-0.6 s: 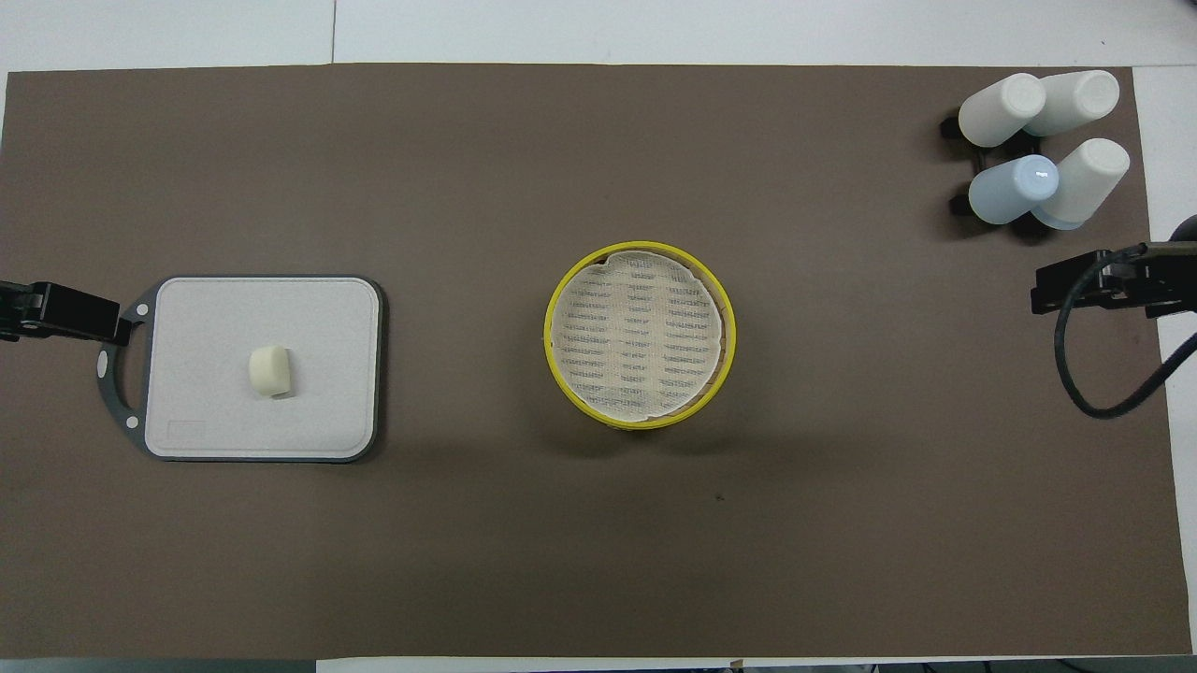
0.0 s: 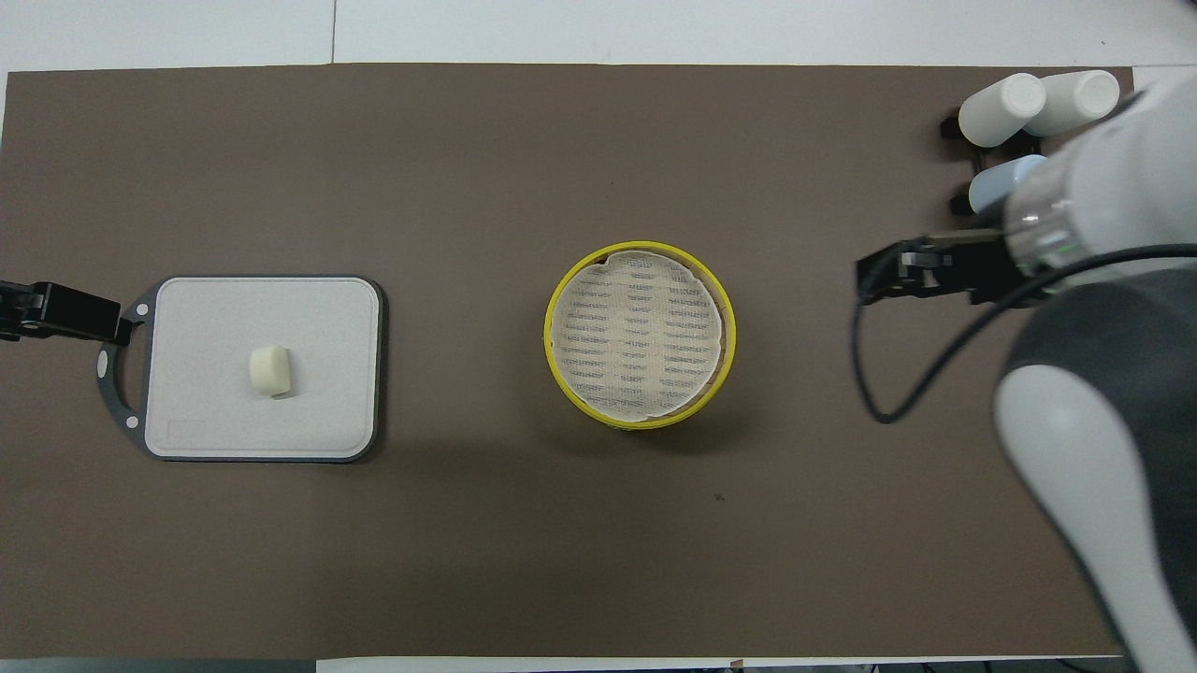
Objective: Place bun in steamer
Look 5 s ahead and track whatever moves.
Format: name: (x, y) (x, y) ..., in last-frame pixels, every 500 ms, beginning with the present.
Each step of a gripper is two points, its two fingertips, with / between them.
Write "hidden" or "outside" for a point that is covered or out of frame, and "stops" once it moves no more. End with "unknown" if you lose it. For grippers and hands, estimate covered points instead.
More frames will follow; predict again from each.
small white bun: (271, 370) (271, 370) (271, 370) (271, 370) (271, 370) (349, 322) (492, 284) hidden hidden hidden hidden
yellow-rimmed woven steamer lid: (640, 335) (640, 335) (640, 335) (690, 329) (899, 308) (1041, 287) (1064, 292) (1040, 283) (919, 296) (737, 318) (656, 318)
robot's left gripper: (118, 331)/(16, 329) (163, 339)/(71, 337) (262, 370)/(190, 370) (294, 367)/(229, 371) (284, 372)/(255, 375) (350, 293)/(335, 299) (605, 301)/(589, 307) (630, 319)/(608, 325) (591, 291)/(524, 318) (321, 280)/(235, 306) (177, 313)/(85, 319)
robot's right gripper: (963, 293)/(864, 293) (587, 328)/(504, 328) (585, 338)/(518, 340) (557, 341)/(548, 341) (741, 308)/(733, 310) (998, 328)/(990, 331) (971, 330)/(964, 333) (968, 328)/(961, 331) (914, 314)/(907, 316) (606, 338)/(599, 339) (569, 329)/(562, 329)

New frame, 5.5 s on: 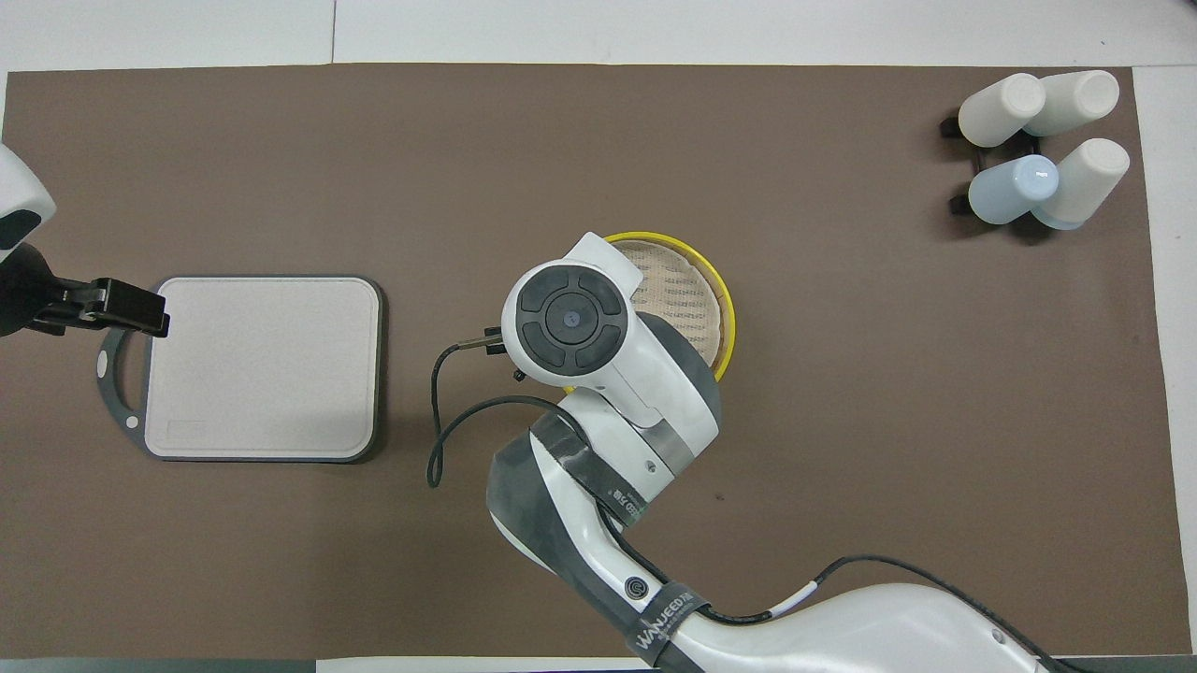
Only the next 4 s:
robot's left gripper: (157, 323)/(62, 324) (134, 339)/(33, 339) stops
robot's right gripper: (550, 337)/(543, 338) (554, 334)/(547, 335) (553, 336)/(546, 337) (558, 344)/(542, 344) (580, 340)/(506, 344) (838, 286)/(742, 282) (1063, 333)/(953, 335) (1090, 300)/(983, 297) (1087, 295)/(981, 291)

